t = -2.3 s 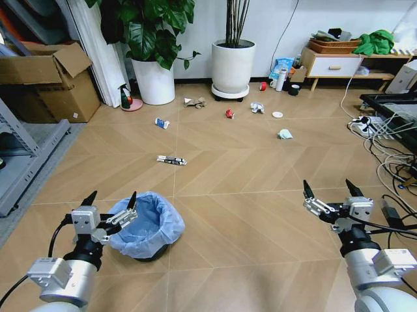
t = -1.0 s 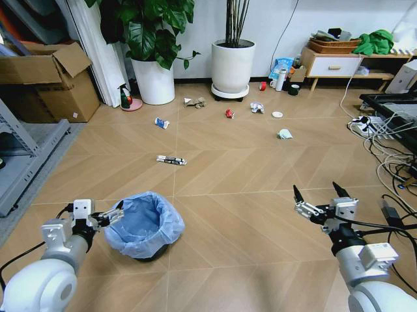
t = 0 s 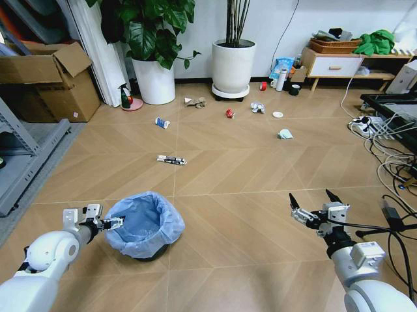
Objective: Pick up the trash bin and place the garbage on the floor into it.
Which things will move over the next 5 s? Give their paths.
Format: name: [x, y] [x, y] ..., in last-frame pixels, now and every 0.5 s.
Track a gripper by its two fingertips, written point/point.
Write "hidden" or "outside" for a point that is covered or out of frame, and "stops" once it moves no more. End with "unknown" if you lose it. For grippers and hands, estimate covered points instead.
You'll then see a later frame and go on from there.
trash bin with blue liner: [145, 226] [145, 226] [143, 226] [137, 220] [135, 210] [136, 208] [137, 207] stops
black and white toothpaste box: [172, 161] [172, 161] [172, 161] [172, 161] [172, 161] [174, 165] [178, 175] [182, 186] [191, 198] [204, 214] [222, 232]
blue and white crushed paper cup: [162, 123] [162, 123] [162, 123] [162, 123] [162, 123] [163, 126] [166, 132] [169, 139] [175, 147] [184, 155] [197, 166]
crumpled brown paper: [195, 102] [195, 102] [195, 102] [195, 102] [195, 102] [196, 104] [200, 109] [204, 114] [210, 120] [219, 126] [232, 133]
robot's left gripper: [101, 219]/[124, 218] [104, 219]/[122, 219] [111, 219]/[116, 219] [108, 211]/[108, 211] [104, 208]/[104, 208] [103, 204]/[103, 204] [103, 203]/[103, 203] stops
robot's right gripper: [324, 191]/[292, 195] [323, 191]/[292, 194] [323, 190]/[292, 194] [327, 187]/[296, 188] [333, 184]/[301, 185] [331, 184]/[299, 185] [330, 184]/[298, 186] [329, 185]/[297, 187] [328, 185]/[296, 188] stops

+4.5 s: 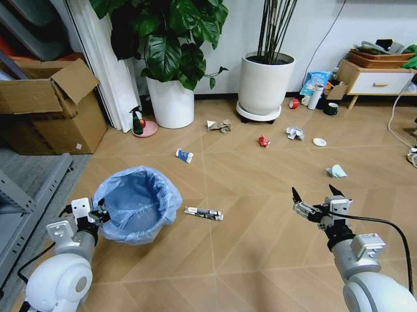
trash bin with blue liner: [137, 205] [137, 203] [133, 201] [130, 199] [128, 199] [129, 199] [130, 200] [130, 200] [131, 200] [134, 202] [147, 211]
black and white toothpaste box: [204, 214] [222, 232] [223, 235] [225, 237] [225, 239] [225, 239] [225, 239] [225, 239] [227, 240] [232, 223] [226, 176]
blue and white crushed paper cup: [184, 155] [197, 166] [198, 167] stops
crumpled brown paper: [219, 126] [232, 133] [233, 134] stops
robot's left gripper: [103, 201]/[103, 201] [102, 200]/[102, 200] [100, 196]/[100, 196] [87, 193]/[88, 193] [92, 194]/[92, 194] [92, 195]/[93, 195] [93, 195]/[93, 195] [94, 195]/[94, 195] [95, 195]/[95, 195] [96, 195]/[96, 195] [112, 202]/[112, 202]
robot's right gripper: [327, 186]/[295, 189] [325, 188]/[294, 191] [308, 183]/[282, 190] [256, 196]/[241, 211] [232, 215]/[224, 233] [218, 223]/[211, 240] [224, 226]/[216, 242] [223, 231]/[217, 243] [222, 237]/[220, 240] [224, 231]/[223, 232] [231, 172]/[230, 172]

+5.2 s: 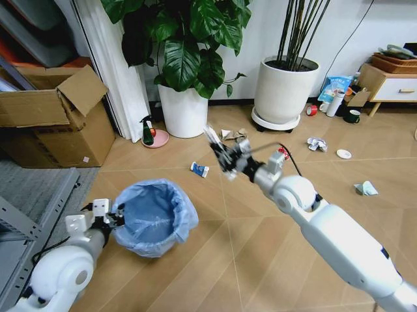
trash bin with blue liner: [154, 217] [173, 210] [174, 209] [168, 207] [161, 206] [162, 206] [164, 206] [164, 205] [163, 205] [160, 205] [159, 204]
black and white toothpaste box: [220, 153] [173, 153] [165, 185] [165, 209] [158, 209] [160, 209] [161, 209] [161, 209] [160, 208] [157, 208] [157, 207]
blue and white crushed paper cup: [199, 170] [199, 170] [199, 170] hidden [199, 173] [200, 181] [200, 189] [204, 210] [207, 228] stops
crumpled brown paper: [235, 136] [235, 136] [235, 136] [235, 136] [235, 138] [236, 143] [237, 148] [243, 162] [248, 173] stops
robot's left gripper: [123, 206]/[123, 206] [147, 198]/[147, 198] [145, 195]/[145, 195] [140, 192]/[140, 192] [128, 193]/[129, 193] [132, 193]/[132, 193] [132, 193]/[132, 193] [132, 193]/[132, 193] [131, 192]/[131, 192] [127, 195]/[127, 194] [127, 192]/[127, 192]
robot's right gripper: [214, 146]/[213, 146] [162, 152]/[161, 153] [160, 161]/[152, 167] [198, 145]/[178, 155] [272, 171]/[251, 179] [283, 179]/[262, 187] [284, 180]/[263, 188] [282, 182]/[260, 190] [273, 187]/[252, 195] [242, 211]/[228, 224] [223, 216]/[211, 230]

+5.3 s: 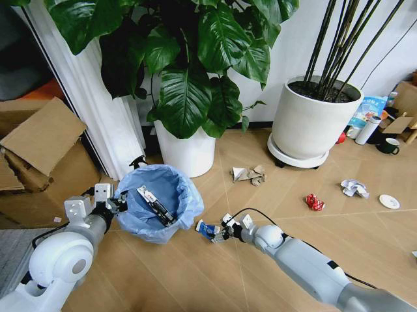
trash bin with blue liner: [159, 203] [159, 201] [160, 201] [161, 201] [162, 205] [169, 209] [178, 209] [178, 207] stops
black and white toothpaste box: [156, 206] [157, 205] [158, 204] [158, 204] [159, 208] [165, 212] [173, 211] [174, 208] stops
blue and white crushed paper cup: [207, 231] [207, 231] [207, 231] [211, 224] [222, 190] [206, 166] [166, 180] [171, 224] [170, 224] [167, 223] [167, 222]
robot's left gripper: [126, 191]/[127, 191] [126, 190]/[127, 190] [128, 189]/[128, 189] [128, 189]/[128, 189] [128, 193]/[128, 193] [141, 200]/[141, 200] [149, 194]/[149, 194] [147, 193]/[147, 193] [146, 193]/[146, 193] stops
robot's right gripper: [220, 220]/[208, 234] [214, 227]/[207, 236] [213, 234]/[212, 235] [212, 231]/[212, 231] [234, 194]/[234, 194] [216, 152]/[216, 152] [177, 182]/[177, 182] [184, 173]/[175, 183] [249, 162]/[229, 172] [272, 175]/[251, 183] [269, 178]/[248, 186]

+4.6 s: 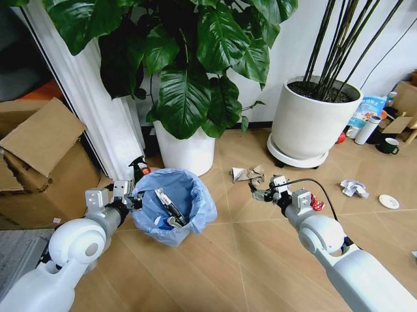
crumpled brown paper: [249, 175] [249, 175] [251, 181] [252, 187] [253, 193] [254, 198] [246, 200] [229, 200] [215, 203] [213, 211] [211, 219]
robot's right gripper: [272, 176]/[251, 184] [268, 179]/[247, 186] [267, 178]/[246, 186] [265, 178]/[245, 186] [265, 178]/[244, 185] [265, 178]/[244, 186] [267, 182]/[246, 189] [268, 183]/[247, 190] [269, 183]/[248, 191] stops

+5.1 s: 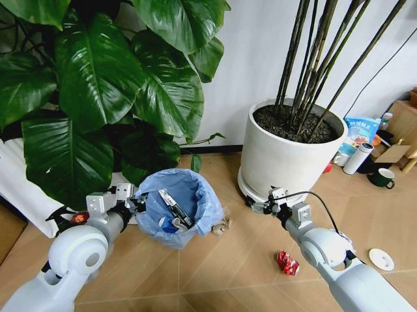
trash bin with blue liner: [179, 207] [176, 209] [170, 216] [172, 216] [173, 212] [174, 212] [175, 215] [176, 217] [178, 218] [183, 217] [184, 217]
black and white toothpaste box: [176, 209] [173, 210] [168, 218] [170, 216] [172, 213] [172, 213] [174, 216] [175, 218] [176, 219] [181, 218] [182, 217]
blue and white crushed paper cup: [171, 225] [169, 227] [164, 235] [166, 234] [167, 231] [167, 231] [168, 233] [169, 236] [170, 236] [175, 234] [177, 233]
crumpled brown paper: [210, 221] [210, 221] [210, 221] [210, 221] [210, 221] [212, 218] [222, 205] [231, 192] [237, 163] [205, 153] [183, 171]
robot's left gripper: [147, 193]/[147, 193] [144, 194]/[144, 194] [138, 203]/[138, 203] [139, 204]/[139, 204] [141, 199]/[141, 199] [141, 198]/[141, 198] [142, 199]/[142, 199] [144, 202]/[144, 202] [145, 203]/[145, 203] [153, 204]/[153, 204] [153, 201]/[153, 201]
robot's right gripper: [269, 187]/[249, 196] [255, 202]/[239, 213] [239, 207]/[226, 220] [215, 213]/[204, 227] [223, 214]/[212, 226] [218, 221]/[212, 227] [219, 219]/[219, 219] [233, 203]/[233, 203] [250, 171]/[250, 171] [213, 160]/[213, 160] [193, 183]/[193, 183]

